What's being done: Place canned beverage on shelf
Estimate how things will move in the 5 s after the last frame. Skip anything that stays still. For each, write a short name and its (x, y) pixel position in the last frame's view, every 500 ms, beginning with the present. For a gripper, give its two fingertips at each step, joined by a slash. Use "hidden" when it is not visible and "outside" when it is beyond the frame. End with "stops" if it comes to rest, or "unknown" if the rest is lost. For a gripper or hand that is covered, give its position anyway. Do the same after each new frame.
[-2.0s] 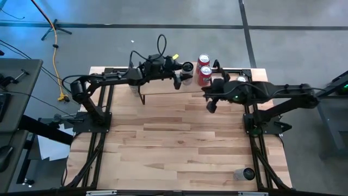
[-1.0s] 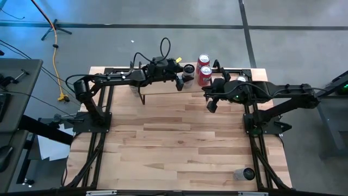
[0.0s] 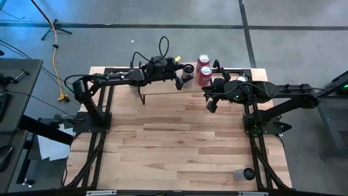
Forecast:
silver can with black top: (188, 76) (188, 76) (188, 76) (188, 76) (188, 76) (188, 76) (188, 74) (188, 70) (188, 68) (188, 68) (191, 65)
robot's left gripper: (188, 66)/(192, 76) (183, 65)/(187, 75) (162, 73)/(164, 84) (144, 68)/(147, 81) (144, 72)/(147, 84) (144, 75)/(147, 86) (144, 75)/(148, 86) (146, 77)/(150, 88) (141, 71)/(146, 82) (137, 68)/(143, 78) (137, 68)/(144, 78)
robot's right gripper: (202, 88)/(202, 88) (202, 88)/(202, 88) (201, 91)/(201, 91) (188, 91)/(188, 91) (185, 91)/(185, 91) (187, 85)/(187, 85) (187, 81)/(187, 81) (189, 76)/(189, 76) (187, 80)/(187, 80) (180, 72)/(180, 72) (184, 66)/(184, 66)

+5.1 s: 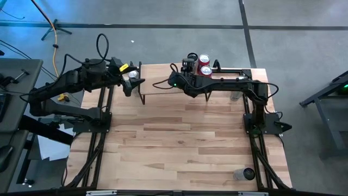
robot's left gripper: (137, 68)/(144, 78) (138, 69)/(145, 79) (138, 69)/(145, 79) (140, 70)/(145, 81) (145, 74)/(147, 85) (142, 73)/(143, 85) (142, 73)/(144, 85) (129, 61)/(137, 69) (130, 75)/(136, 82) (129, 75)/(131, 85) (132, 75)/(133, 85)
robot's right gripper: (184, 65)/(184, 65) (184, 61)/(184, 61) (176, 53)/(176, 53) (178, 55)/(178, 55) (206, 71)/(206, 71) (203, 91)/(203, 91) stops

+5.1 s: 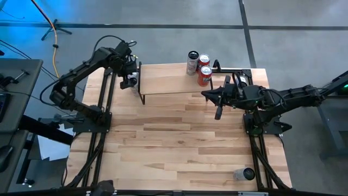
silver can with black top: (135, 88) (135, 88) (135, 88) (135, 88) (133, 88) (129, 91) (136, 89) (150, 83) (162, 78) stops
robot's left gripper: (132, 75)/(133, 85) (131, 79)/(132, 89) (133, 79)/(134, 89) (134, 80)/(134, 88) (130, 82)/(131, 88) (119, 80)/(122, 85) (125, 93)/(128, 97) (146, 77)/(149, 83) (156, 68)/(159, 74) stops
robot's right gripper: (202, 92)/(202, 92) (202, 92)/(202, 92) (202, 92)/(202, 92) (202, 92)/(202, 92) (202, 92)/(202, 92) (202, 92)/(202, 92) (202, 92)/(202, 92) (202, 92)/(202, 92) (198, 95)/(198, 95) (195, 97)/(195, 97) (195, 97)/(195, 97)

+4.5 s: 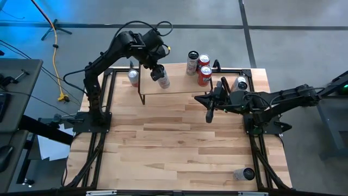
robot's left gripper: (157, 67)/(161, 73) (157, 70)/(161, 76) (158, 70)/(162, 76) (158, 69)/(163, 77) (158, 67)/(164, 77) (157, 60)/(163, 71) (156, 66)/(158, 81) (143, 73)/(147, 86) (146, 75)/(148, 81) (153, 82)/(153, 82) (157, 80)/(157, 80)

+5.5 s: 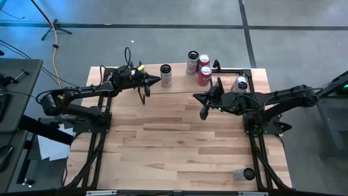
silver can with black top: (166, 76) (175, 74) (179, 72) (180, 72) (185, 71) (187, 70) (187, 70) (187, 70) (189, 71) stops
robot's left gripper: (160, 78)/(160, 78) (170, 77)/(170, 77) (173, 73)/(173, 73) (175, 73)/(175, 73) (181, 73)/(181, 73) (179, 69)/(179, 69) (180, 69)/(180, 69) (181, 68)/(181, 68) (183, 67)/(183, 67) (185, 68)/(185, 68) (183, 73)/(183, 73)

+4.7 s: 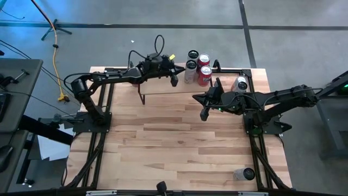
robot's left gripper: (184, 69)/(184, 69) (184, 77)/(184, 77) (186, 76)/(186, 76) (184, 74)/(184, 74) (167, 69)/(167, 69) (153, 91)/(153, 91) (153, 91)/(153, 91) (153, 91)/(153, 92) (153, 87)/(153, 90) (149, 79)/(150, 86) (147, 78)/(148, 89)
robot's right gripper: (193, 96)/(193, 96) (193, 96)/(193, 96) (193, 96)/(193, 96) (193, 96)/(193, 96) (192, 95)/(192, 95) (189, 92)/(189, 92) (189, 90)/(189, 90) (189, 90)/(189, 90) (189, 90)/(189, 90) (189, 88)/(193, 83) (188, 91)/(195, 81)

